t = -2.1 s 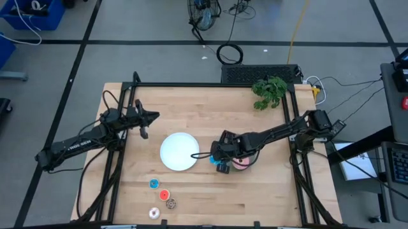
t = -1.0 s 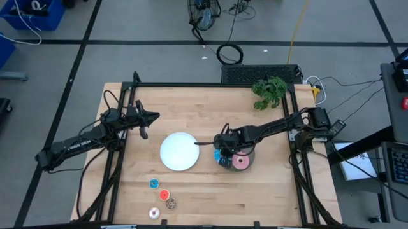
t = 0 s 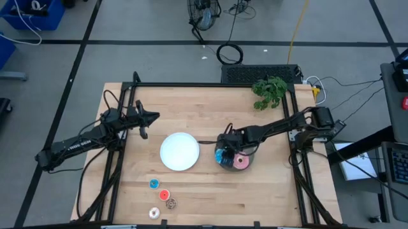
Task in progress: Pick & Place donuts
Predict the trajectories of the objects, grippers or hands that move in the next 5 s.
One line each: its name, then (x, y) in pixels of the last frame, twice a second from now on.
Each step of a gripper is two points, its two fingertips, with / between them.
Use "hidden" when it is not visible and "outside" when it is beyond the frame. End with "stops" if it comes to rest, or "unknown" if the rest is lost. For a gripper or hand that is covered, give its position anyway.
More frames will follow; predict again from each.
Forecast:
robot's right gripper: (221, 154)/(223, 148) (222, 150)/(225, 143) (215, 145)/(217, 139) (218, 150)/(218, 146) (218, 154)/(218, 152) (220, 162)/(219, 154) (221, 162)/(220, 155) (221, 159)/(221, 156) (222, 157)/(222, 156) (225, 160)/(225, 160) (225, 161)/(224, 161)

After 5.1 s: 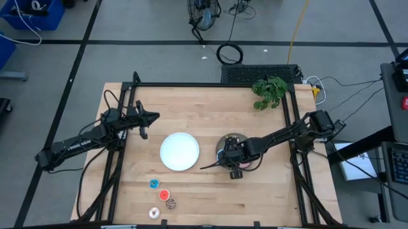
robot's left gripper: (160, 114)/(161, 115) (160, 114)/(161, 115) (160, 114)/(161, 115) (160, 114)/(161, 115) (160, 113)/(160, 114) (158, 109)/(159, 110) (160, 118)/(160, 120) (167, 126)/(167, 128) (159, 153)/(160, 156) (153, 170)/(155, 184) (156, 179)/(156, 193)
robot's right gripper: (224, 161)/(224, 161) (225, 163)/(224, 158) (223, 161)/(223, 154) (236, 141)/(236, 140) (253, 134)/(253, 134) stops

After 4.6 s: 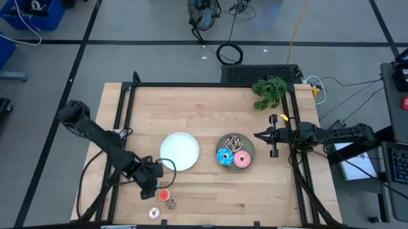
small blue donut: (154, 184) hidden hidden hidden hidden hidden hidden hidden hidden hidden (178, 143)
robot's left gripper: (156, 176)/(157, 190) (156, 179)/(156, 193) (158, 178)/(157, 191) (155, 179)/(153, 189) (151, 180)/(151, 184) (171, 164)/(170, 167) (182, 141)/(181, 146) (183, 140)/(183, 147) (182, 137)/(182, 149) (188, 139)/(187, 152) (171, 177)/(170, 186)

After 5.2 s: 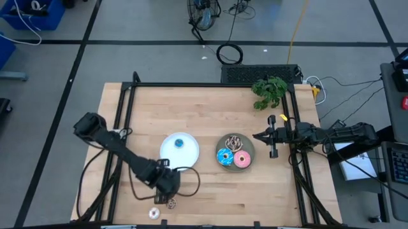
robot's left gripper: (169, 179)/(168, 188) (165, 180)/(165, 192) (164, 182)/(165, 193) (162, 184)/(163, 194) (164, 186)/(165, 196) (165, 186)/(166, 195) (166, 186)/(167, 196) (165, 188)/(166, 197) (164, 193)/(164, 194) (171, 166)/(171, 167) (174, 153)/(174, 154)

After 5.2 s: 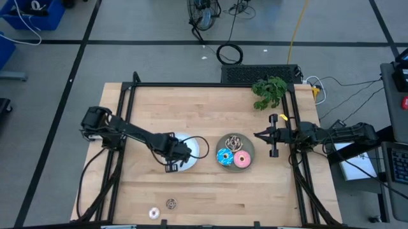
robot's left gripper: (174, 153)/(174, 154) (173, 151)/(174, 155) (172, 148)/(173, 158) (179, 162)/(179, 170) (176, 186)/(176, 191) (174, 194)/(174, 207) (172, 194)/(172, 205) (173, 194)/(173, 204) (173, 197)/(173, 206) (172, 201)/(172, 203) (179, 178)/(179, 178)

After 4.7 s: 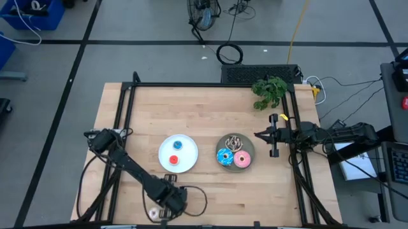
robot's left gripper: (173, 197)/(173, 198) (187, 159)/(187, 160) (190, 143)/(190, 145) (187, 145)/(187, 147) (187, 143)/(187, 149) (186, 138)/(187, 147) (181, 143)/(181, 152) (165, 167)/(165, 177) (158, 172)/(158, 182) (158, 176)/(158, 176) (158, 176)/(158, 177)

